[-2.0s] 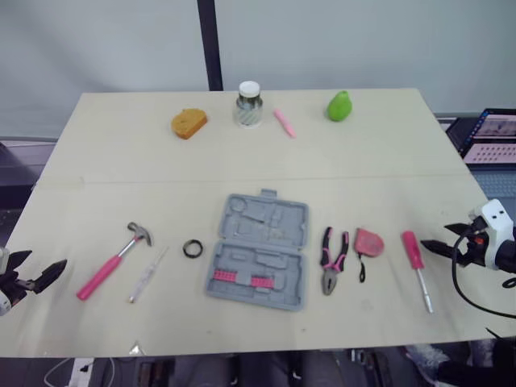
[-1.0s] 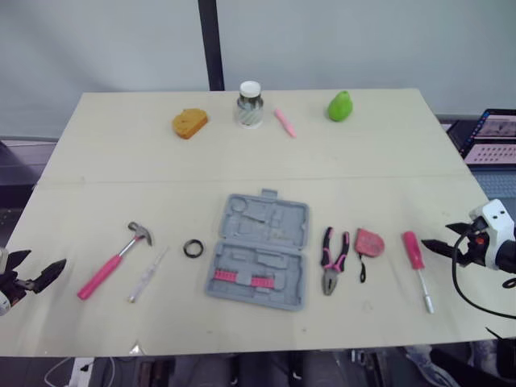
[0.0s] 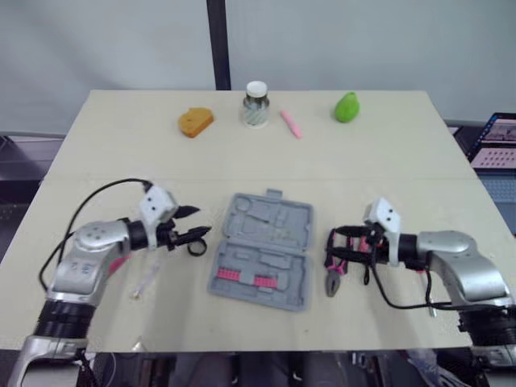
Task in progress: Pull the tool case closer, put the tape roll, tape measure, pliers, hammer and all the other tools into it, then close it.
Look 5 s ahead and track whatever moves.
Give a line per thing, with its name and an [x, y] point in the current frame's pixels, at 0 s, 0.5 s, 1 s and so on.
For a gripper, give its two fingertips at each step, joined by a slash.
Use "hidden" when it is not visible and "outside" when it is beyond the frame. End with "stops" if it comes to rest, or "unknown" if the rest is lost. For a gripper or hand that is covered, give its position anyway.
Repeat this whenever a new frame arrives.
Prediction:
grey tool case: [263, 251] [263, 251] [263, 251] [262, 251] [262, 252] [262, 262] [261, 281] [260, 289] [258, 297] [256, 302] [255, 306]
left gripper: [200, 210]/[212, 227] [209, 221]/[217, 232] [219, 232]/[222, 236] [224, 236]/[227, 238] [226, 237]/[228, 239] [223, 250]/[226, 252] [219, 271]/[222, 273] [218, 280]/[220, 282] [215, 287]/[217, 289] [213, 292]/[215, 294] [211, 295]/[214, 297]
right gripper: [335, 230]/[326, 250] [326, 239]/[320, 251] [316, 248]/[314, 253] [308, 251]/[305, 252] [303, 250]/[302, 252] [302, 258]/[301, 259] [302, 273]/[300, 274] [302, 281]/[301, 283] [300, 288]/[298, 289] [299, 293]/[297, 295] [299, 297]/[297, 299]

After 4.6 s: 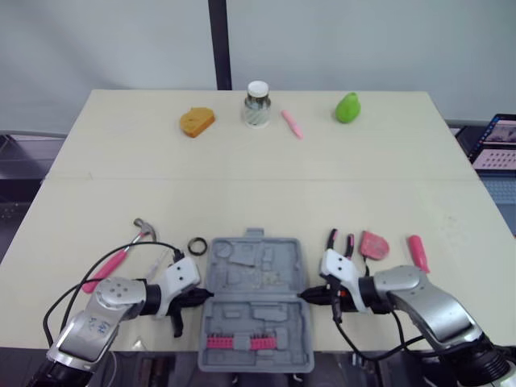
left gripper: [212, 293]/[214, 295] [211, 295]/[214, 298] [211, 298]/[213, 300] [208, 300]/[210, 302] [194, 292]/[196, 294] [121, 272]/[135, 277] [58, 260]/[87, 272] [114, 248]/[137, 270] [171, 237]/[186, 267] [180, 241]/[192, 266] [190, 245]/[197, 264]
right gripper: [299, 294]/[297, 296] [299, 298]/[297, 300] [299, 302]/[297, 303] [302, 302]/[300, 304] [315, 294]/[313, 297] [375, 267]/[366, 274] [422, 240]/[406, 257] [361, 231]/[353, 257] [299, 221]/[300, 258] [291, 221]/[290, 259] [282, 221]/[281, 259]

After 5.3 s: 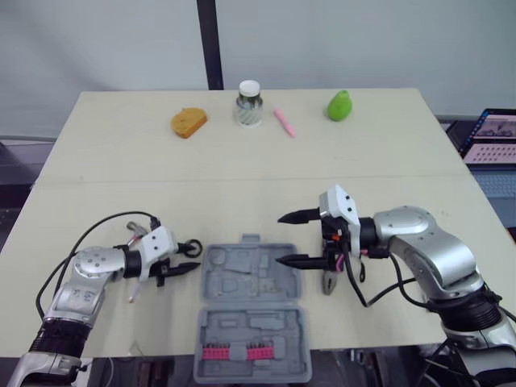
black tape roll: [193, 248] [193, 248] [191, 249] [196, 247] [218, 244] [217, 250] [217, 254] stops
left gripper: [195, 248]/[201, 264] [195, 248]/[201, 264] [197, 251]/[199, 254] [201, 249]/[203, 253] [222, 247]/[223, 252] [221, 252]/[222, 257] [220, 256]/[222, 261] [221, 257]/[222, 261] [221, 256]/[223, 260] [223, 254]/[225, 264] [222, 247]/[225, 259]
right gripper: [277, 221]/[275, 260] [274, 221]/[272, 260] [275, 224]/[273, 263] [275, 228]/[273, 267] [282, 230]/[280, 270] [283, 231]/[279, 272] [283, 232]/[279, 273] [283, 232]/[279, 273] stops

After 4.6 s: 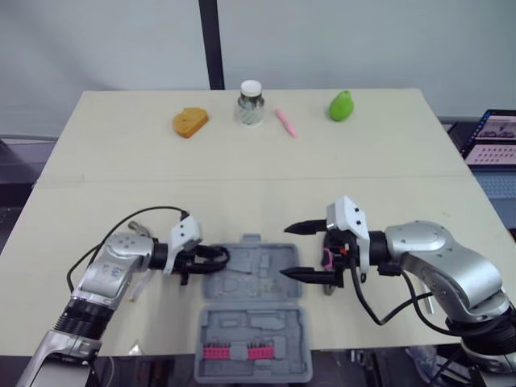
left gripper: [223, 253]/[226, 265] [221, 245]/[225, 257] [219, 237]/[224, 249] [221, 241]/[226, 252] [222, 244]/[227, 256] [223, 247]/[227, 260] [223, 248]/[227, 262] [224, 249]/[227, 263] [223, 250]/[226, 263] [222, 250]/[225, 263] [189, 230]/[196, 238]
right gripper: [283, 231]/[279, 272] [285, 228]/[280, 268] [287, 225]/[282, 265] [287, 224]/[282, 264] [287, 224]/[282, 264] [287, 224]/[282, 264] [288, 224]/[283, 264] [288, 224]/[284, 264] [289, 223]/[284, 264] [289, 223]/[285, 262] [325, 208]/[314, 238]

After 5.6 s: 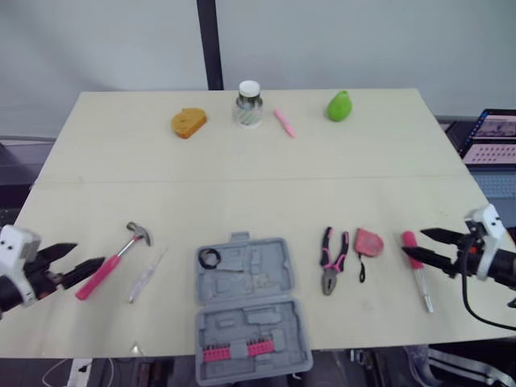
pink tape measure: [368, 243] [368, 243] [370, 243] [371, 244] [372, 244] [372, 244] [372, 244] [373, 244] [373, 276] [371, 291] [372, 293]
left gripper: [78, 244]/[106, 258] [3, 275]/[40, 282] [88, 264]/[115, 283] [173, 252]/[190, 284] [257, 241]/[265, 285] [261, 236]/[269, 279] [264, 234]/[273, 277] [262, 239]/[270, 282] [254, 272]/[256, 316] [255, 276]/[255, 322] [257, 276]/[257, 323]
right gripper: [419, 231]/[401, 248] [460, 241]/[436, 253] [431, 247]/[407, 259] [403, 253]/[377, 264] [374, 260]/[347, 270] [373, 262]/[345, 269] [366, 266]/[361, 268] [368, 267]/[363, 268] [379, 300]/[374, 302] [375, 314]/[364, 318] [382, 297]/[371, 316]

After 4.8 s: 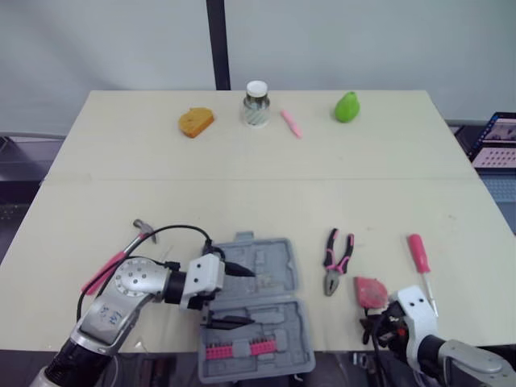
pink tape measure: [371, 293] [373, 294] [373, 294] [373, 293] [371, 287] [369, 281] [358, 268] [312, 251] [288, 248] [278, 250] [274, 252]
left gripper: [256, 276]/[256, 322] [258, 277]/[260, 324] [264, 279]/[266, 328] [263, 277]/[267, 325] [257, 272]/[264, 319] [252, 268]/[261, 312] [242, 262]/[255, 304] [224, 260]/[244, 296] [221, 260]/[242, 295] [221, 258]/[244, 292] [223, 256]/[247, 290]
right gripper: [379, 314]/[360, 320] [387, 272]/[387, 310] [368, 274]/[378, 313] [370, 275]/[379, 312] [367, 270]/[375, 305] [364, 264]/[370, 298] [352, 253]/[358, 285] [305, 237]/[313, 266] [282, 236]/[290, 261] [273, 238]/[281, 263] [270, 239]/[278, 264]

